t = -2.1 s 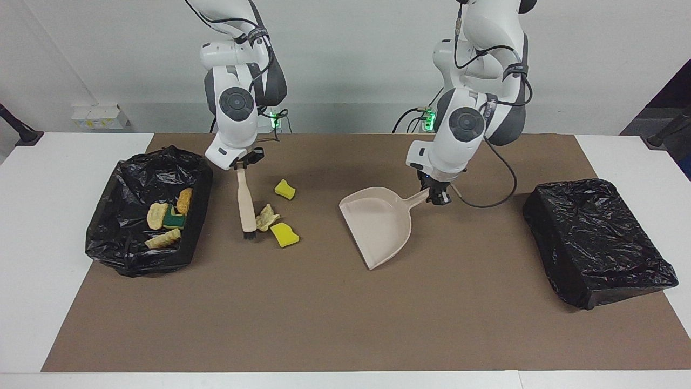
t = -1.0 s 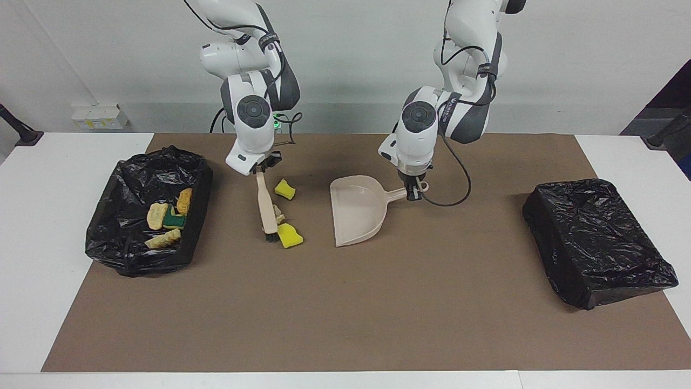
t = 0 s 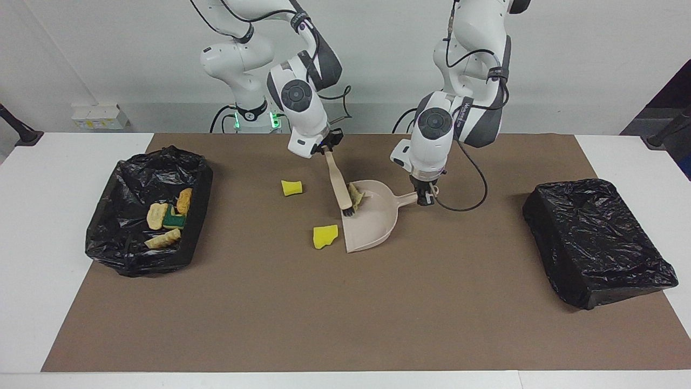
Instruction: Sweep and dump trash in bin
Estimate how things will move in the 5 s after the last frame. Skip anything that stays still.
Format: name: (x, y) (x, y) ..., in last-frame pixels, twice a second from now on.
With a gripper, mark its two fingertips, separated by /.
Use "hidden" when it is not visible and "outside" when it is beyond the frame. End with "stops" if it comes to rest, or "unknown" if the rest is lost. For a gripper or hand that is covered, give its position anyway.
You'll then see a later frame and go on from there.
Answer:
beige hand brush: (338, 182) (294, 173) (260, 172) (289, 179) (332, 179) (346, 180) (311, 198) (280, 229) (311, 221) (339, 204) (318, 189)
small yellow sponge piece: (292, 188) (292, 188) (292, 188) (303, 189) (345, 194) (368, 197) (364, 198) (364, 198) (364, 198) (367, 198) (375, 200)
large yellow sponge piece: (325, 236) (325, 236) (325, 236) (325, 236) (325, 236) (325, 236) (325, 236) (325, 236) (335, 230) (362, 217) (371, 220)
croissant piece: (355, 196) (352, 199) (352, 199) (352, 199) (358, 202) (379, 215) (379, 215) (379, 215) (379, 215) (382, 215) (393, 218)
robot's right gripper: (323, 153)/(330, 150) (277, 137)/(285, 136) (254, 140)/(261, 140) (290, 153)/(297, 153) (335, 152)/(342, 151) (339, 148)/(346, 146) (281, 174)/(289, 171) (253, 202)/(261, 199) (292, 194)/(299, 191) (324, 176)/(331, 173) (301, 155)/(309, 153)

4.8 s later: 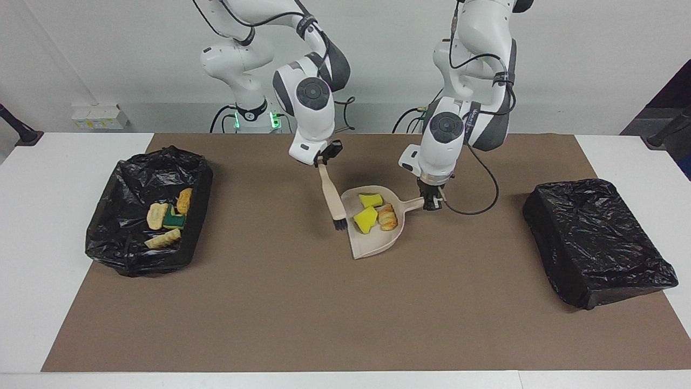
beige hand brush: (331, 193) (295, 182) (302, 172) (335, 161) (344, 164) (349, 168) stops
beige dustpan: (377, 218) (392, 219) (418, 214) (461, 210) (512, 206) (557, 196) (596, 197) (613, 213) (648, 212) (644, 208) (610, 209)
small yellow sponge piece: (370, 200) (384, 200) (408, 194) (449, 188) (496, 185) (540, 176) (578, 178) (584, 195) (580, 206) (579, 207) hidden
large yellow sponge piece: (365, 219) (381, 220) (405, 214) (448, 209) (499, 205) (546, 197) (584, 199) (579, 218) (572, 225) stops
croissant piece: (387, 217) (403, 218) (427, 214) (471, 210) (522, 206) (568, 196) (608, 196) (611, 214) (594, 227) stops
robot's left gripper: (423, 200)/(427, 208) (438, 201)/(442, 209) (468, 198)/(472, 207) (515, 191)/(520, 201) (563, 189)/(570, 199) (613, 173)/(620, 182) (658, 168)/(667, 178) (684, 186)/(690, 196) outside outside (677, 160)/(687, 170)
robot's right gripper: (316, 165)/(323, 163) (284, 146)/(292, 145) (293, 139)/(301, 138) (333, 130)/(340, 129) (338, 132)/(345, 131) (344, 141)/(351, 141) (345, 144)/(352, 144) (340, 145)/(361, 144) (314, 148)/(343, 145) (248, 160)/(282, 161) (182, 148)/(218, 152)

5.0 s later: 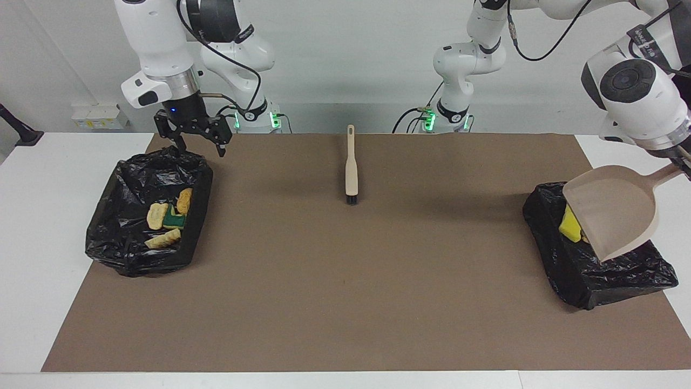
beige dustpan: (613, 207) (565, 221) (513, 239) (443, 250) (387, 257) (360, 261) stops
robot's left gripper: (684, 159)/outside (614, 171)/(626, 178) (539, 182)/(551, 187) (456, 194)/(468, 197) (383, 205)/(393, 207) (354, 213)/(364, 214) (362, 206)/(389, 207) (420, 199)/(452, 199) (490, 168)/(523, 172) (517, 147)/(552, 150) (520, 146)/(557, 148)
robot's right gripper: (185, 151)/(221, 154) (168, 129)/(206, 134) (165, 130)/(202, 135) stops

